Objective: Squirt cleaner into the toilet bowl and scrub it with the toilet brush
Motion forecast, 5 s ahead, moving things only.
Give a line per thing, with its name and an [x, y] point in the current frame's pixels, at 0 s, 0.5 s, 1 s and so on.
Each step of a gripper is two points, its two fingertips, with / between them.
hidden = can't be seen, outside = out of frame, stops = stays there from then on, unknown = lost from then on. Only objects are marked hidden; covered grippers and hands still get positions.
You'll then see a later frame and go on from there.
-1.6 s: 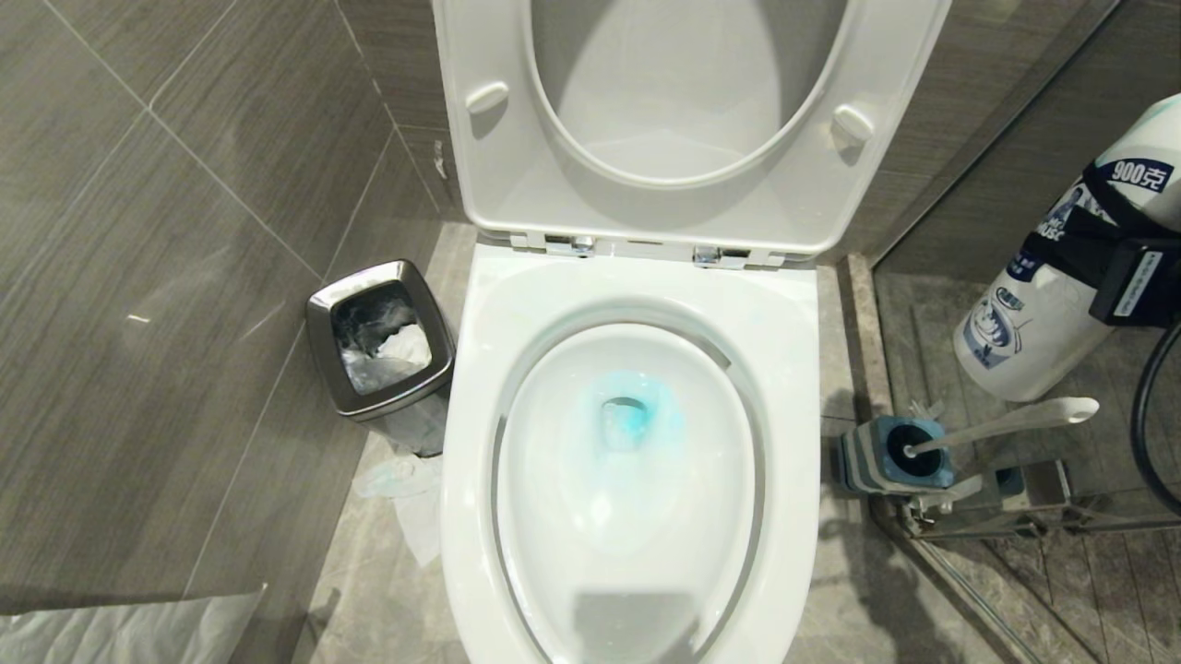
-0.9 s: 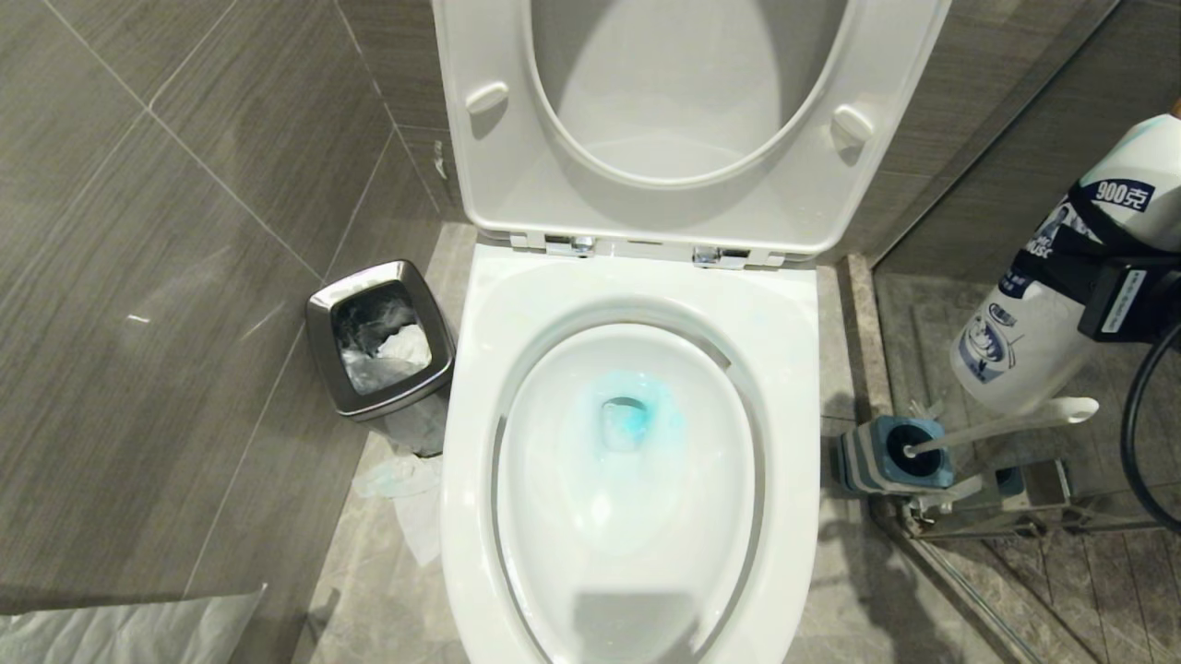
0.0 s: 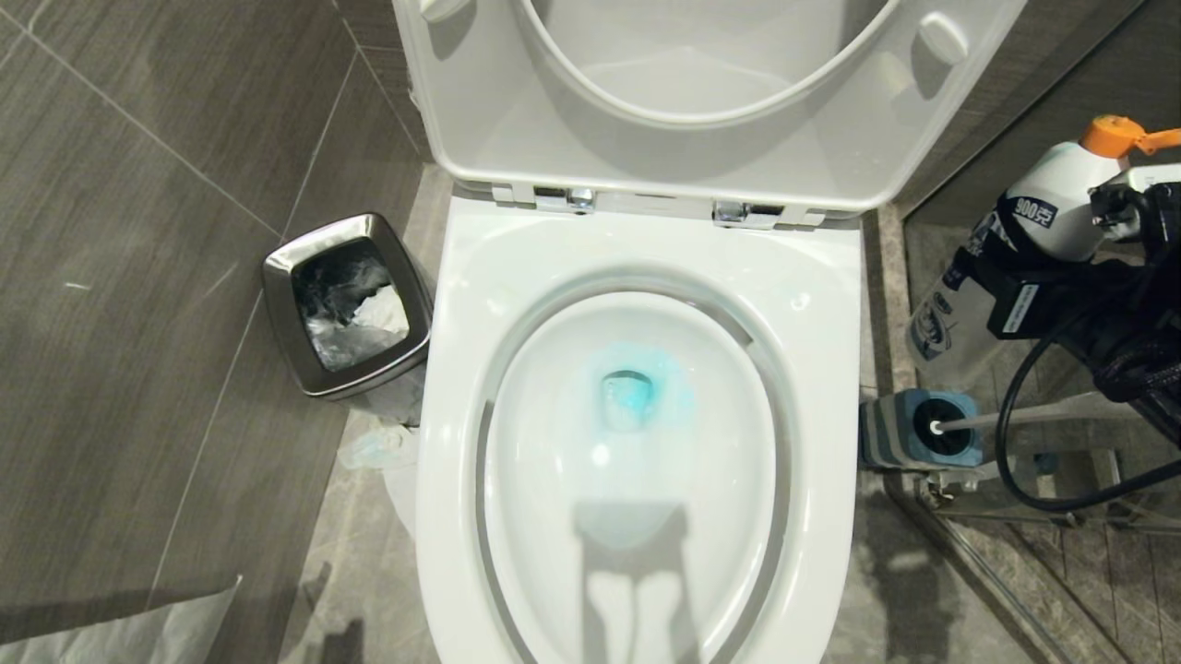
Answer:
white cleaner bottle with orange cap: [1013, 256] [981, 253] [949, 249] [915, 247] [873, 265] hidden hidden [849, 297] stops
toilet brush with white handle: [1015, 422] [1033, 415] [1050, 409] [1067, 402] hidden hidden hidden hidden hidden hidden hidden
robot's right gripper: [987, 257]/[1044, 255] [969, 244]/[1023, 240] [945, 240]/[995, 235] [898, 233]/[941, 230] [853, 226]/[891, 225] [810, 251]/[844, 250] [802, 269]/[834, 267] [818, 269]/[851, 269] [822, 272]/[863, 272] [814, 274]/[873, 274] [816, 310]/[885, 307]

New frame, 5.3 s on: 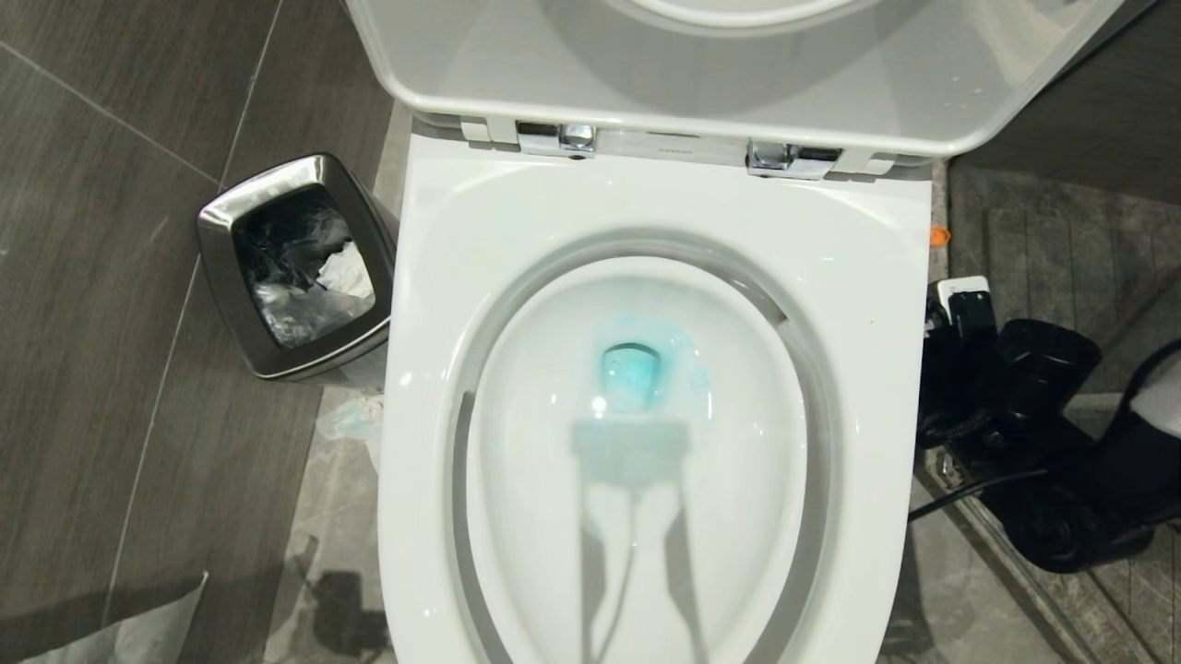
robot's right gripper: [837, 324]/[918, 318] [926, 331]/[1034, 322] [1059, 345]/[1143, 339] outside outside outside outside outside outside stops

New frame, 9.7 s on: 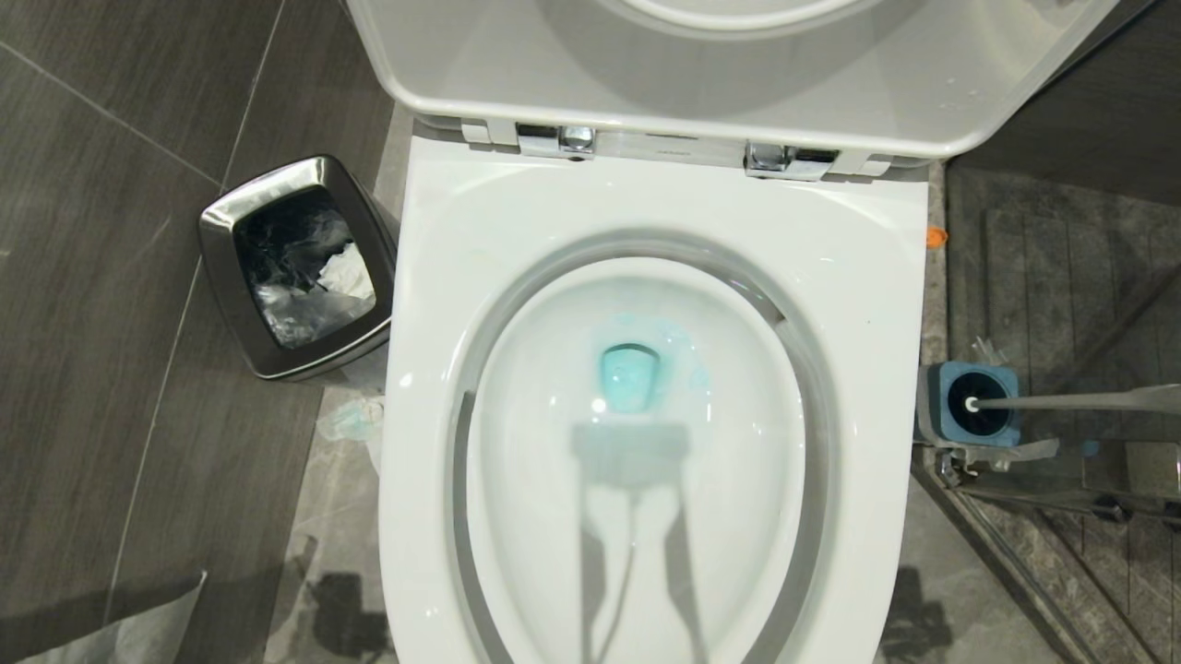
robot's right gripper: outside outside outside outside outside outside outside [1179, 554]/outside [1158, 551]/[1161, 551] [1116, 546]/outside [1101, 545]/outside

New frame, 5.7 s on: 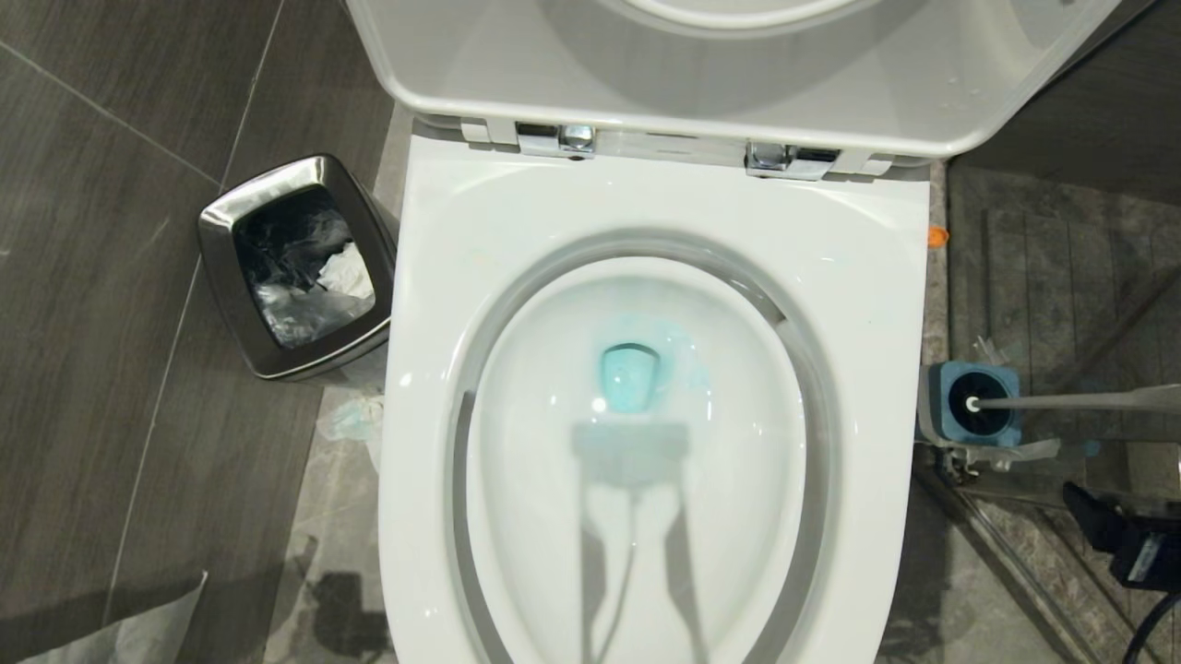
toilet brush with white handle: [1067, 402] [1067, 402] [1066, 399] [1065, 383] [1065, 381] [1069, 372] [1072, 363] [1080, 356] [1094, 352] [1108, 348] [1112, 345]
robot's right gripper: [1069, 493]/outside [1048, 426]/[1167, 440] [1021, 388]/[1132, 400] [1023, 342]/[1137, 348] [1044, 345]/[1111, 348] [1073, 343]/[1089, 344] [1079, 342]/[1096, 343] [1106, 339]/[1124, 340] [1149, 322]/[1169, 324] outside outside

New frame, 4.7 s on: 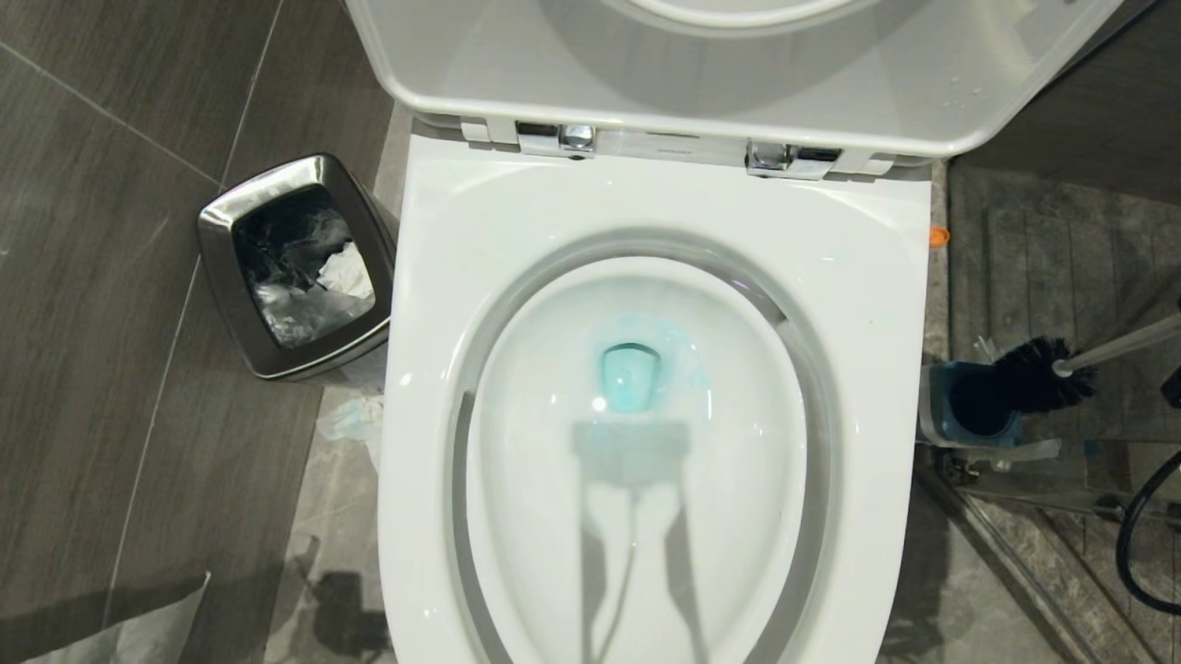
white cleaner bottle with orange cap: [856, 297] [856, 297] [856, 297] [856, 297] [856, 297] [856, 297] [856, 297] [856, 297] [840, 310] [816, 332] [799, 350]
toilet brush with white handle: [1113, 347] [1111, 344] [1165, 348] [1179, 388] [1179, 452] hidden hidden hidden hidden hidden [1179, 461]

